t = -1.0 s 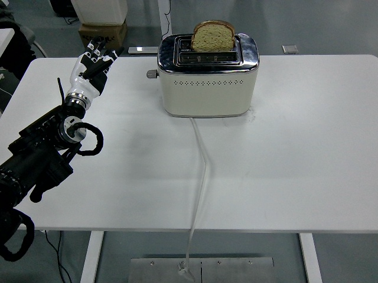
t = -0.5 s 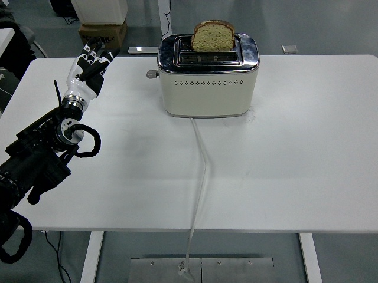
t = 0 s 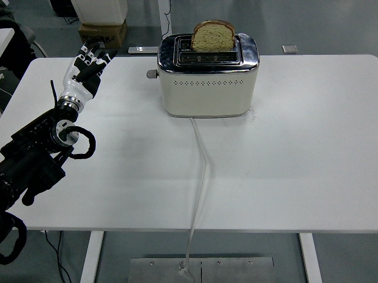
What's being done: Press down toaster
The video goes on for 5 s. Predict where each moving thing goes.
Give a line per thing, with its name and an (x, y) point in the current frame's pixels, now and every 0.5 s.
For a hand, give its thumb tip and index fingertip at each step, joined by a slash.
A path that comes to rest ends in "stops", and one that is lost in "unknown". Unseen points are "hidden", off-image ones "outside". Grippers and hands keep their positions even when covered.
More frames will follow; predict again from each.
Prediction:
slice of bread: (213, 40) (214, 40) (215, 40) (214, 40) (214, 40) (214, 40) (214, 40) (215, 40) (217, 42) (219, 46) (219, 49)
black and white robot hand: (117, 51)/(93, 39) (119, 68)/(93, 38) (133, 89)/(120, 45) (137, 107)/(138, 60) (129, 111)/(135, 63) (131, 111)/(140, 64) (133, 115)/(145, 69) (138, 118)/(150, 71) (144, 122)/(157, 75) (146, 126)/(160, 79) (147, 129)/(160, 83)

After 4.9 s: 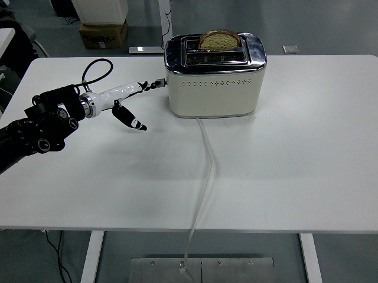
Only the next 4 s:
slice of bread: (219, 49) (219, 52) (219, 54) (219, 40) stops
black and white robot hand: (146, 129)/(160, 83) (148, 131)/(161, 85) (147, 134)/(159, 88) (146, 139)/(159, 95) (136, 126)/(144, 82) (133, 96)/(121, 53) (134, 72)/(109, 39) (122, 54)/(94, 30) (131, 48)/(102, 28)

